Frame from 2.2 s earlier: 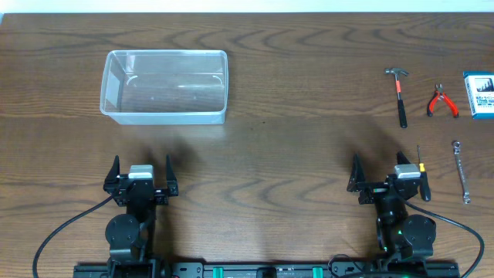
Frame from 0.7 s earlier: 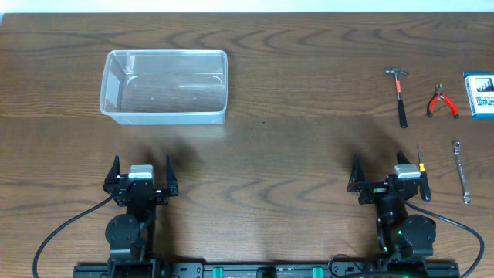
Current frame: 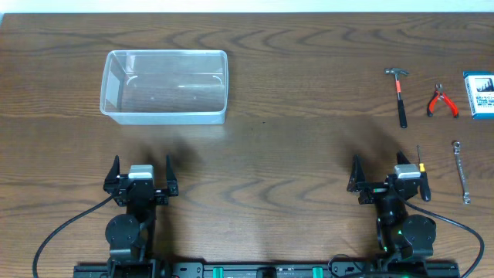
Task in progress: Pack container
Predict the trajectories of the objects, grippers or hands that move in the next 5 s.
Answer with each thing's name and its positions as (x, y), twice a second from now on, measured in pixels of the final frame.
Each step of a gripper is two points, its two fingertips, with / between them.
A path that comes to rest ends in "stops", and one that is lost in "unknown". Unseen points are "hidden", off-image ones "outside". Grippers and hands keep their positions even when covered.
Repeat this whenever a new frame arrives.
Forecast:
robot's right gripper: (356, 157)/(397, 153) (356, 157)/(397, 153) (354, 156)/(389, 155) (329, 169)/(357, 164) (326, 160)/(354, 153) (349, 106)/(391, 107) (314, 104)/(358, 98) (255, 96)/(295, 86) (229, 87)/(267, 81) (214, 99)/(251, 91) (205, 88)/(243, 88)

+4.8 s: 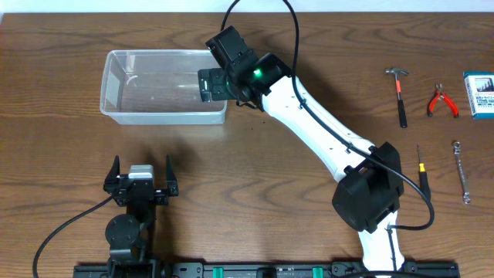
clear plastic container: (164, 86) (164, 86) (167, 86) (192, 90) (234, 86) (252, 111) (279, 123) (292, 129) (294, 131) (296, 134) (290, 130)
robot's right gripper: (203, 87)/(240, 85) (217, 99)/(253, 100) (226, 100)/(251, 102) (254, 102)/(257, 102) (297, 105)/(297, 105) (316, 116)/(316, 116) (355, 126)/(356, 126) (357, 152)/(358, 152) (361, 147)/(363, 147) (358, 151)/(361, 151) (348, 157)/(351, 157)

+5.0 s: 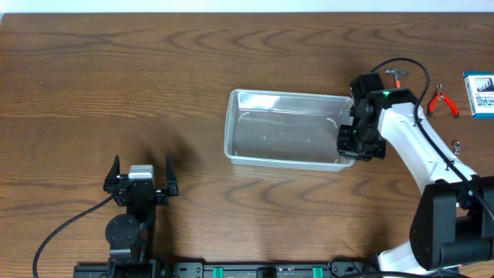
robot's right gripper: (348, 157)/(351, 157) (347, 155)/(350, 155) (358, 156)/(361, 156) (356, 148)/(362, 148) (356, 143)/(361, 142) (356, 143)/(363, 141) (355, 142)/(365, 140) (349, 139)/(371, 138) (345, 114)/(382, 116) (382, 95)/(426, 96) (418, 62)/(463, 63)

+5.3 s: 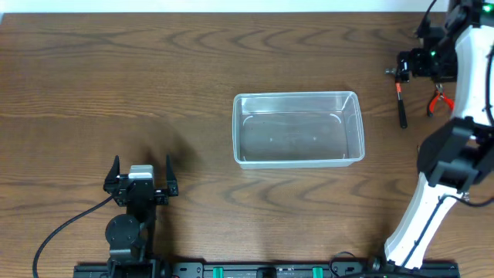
robot's right gripper: (397, 80)/(434, 80) (392, 82)/(426, 80) (388, 76)/(421, 74) (382, 85)/(413, 86) (382, 86)/(413, 87) (385, 88)/(417, 88) (384, 90)/(415, 90) (384, 88)/(416, 87) (390, 86)/(410, 85) (397, 87)/(401, 87) (396, 85)/(398, 85)

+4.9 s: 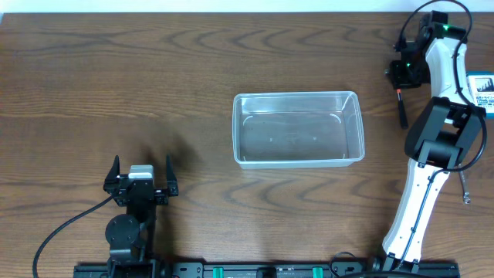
small claw hammer: (399, 97) (382, 77) (344, 76) (300, 107) (270, 140) stops
robot's right gripper: (397, 87)/(399, 87) (396, 43)/(398, 43) (324, 72)/(327, 69) (292, 96)/(293, 92) (287, 102)/(289, 97) (272, 100)/(294, 72) (340, 89)/(380, 75) (415, 87)/(454, 91) (422, 81)/(457, 93) (412, 93)/(444, 105) (414, 90)/(445, 103)

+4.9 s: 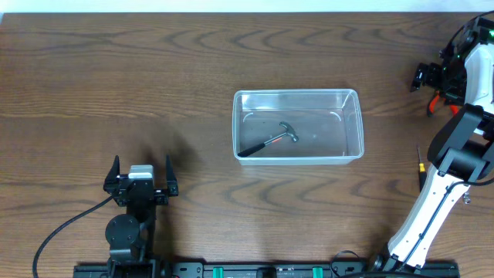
red-handled pliers: (442, 101) (442, 101) (442, 101) (442, 101) (442, 101) (442, 101) (442, 101) (440, 100) (448, 90) (421, 66) (364, 52)
robot's right gripper: (413, 90)/(445, 102) (415, 87)/(447, 101) (416, 86)/(448, 100) (416, 86)/(448, 100) (414, 88)/(446, 101) (413, 97)/(444, 109) (416, 97)/(443, 107) (426, 99)/(434, 102) (434, 95)/(436, 96) (412, 69)/(414, 69) (348, 50)/(350, 49)

